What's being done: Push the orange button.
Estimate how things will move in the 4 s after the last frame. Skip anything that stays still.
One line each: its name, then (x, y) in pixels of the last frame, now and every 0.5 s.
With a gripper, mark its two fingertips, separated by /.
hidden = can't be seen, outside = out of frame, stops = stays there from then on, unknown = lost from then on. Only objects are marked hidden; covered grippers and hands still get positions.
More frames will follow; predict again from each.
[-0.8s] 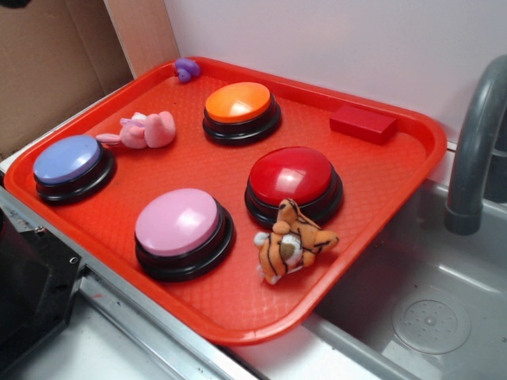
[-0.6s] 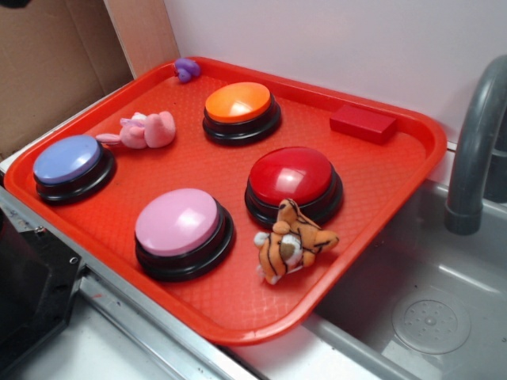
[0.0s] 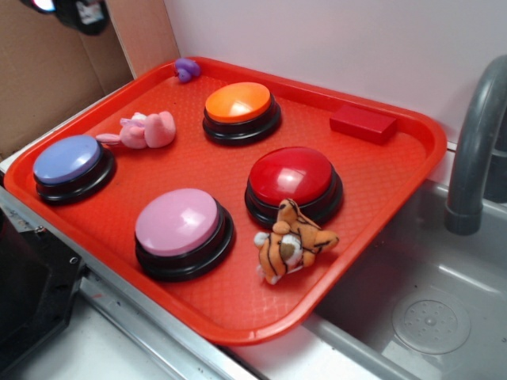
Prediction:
robot's right gripper: (55, 19)/(95, 34) (154, 45)/(193, 63) (159, 45)/(197, 64) (196, 45)/(234, 65) (217, 69)/(254, 85) (221, 91)/(259, 107) (221, 95)/(260, 109) (214, 95)/(250, 115) (197, 66)/(232, 85)

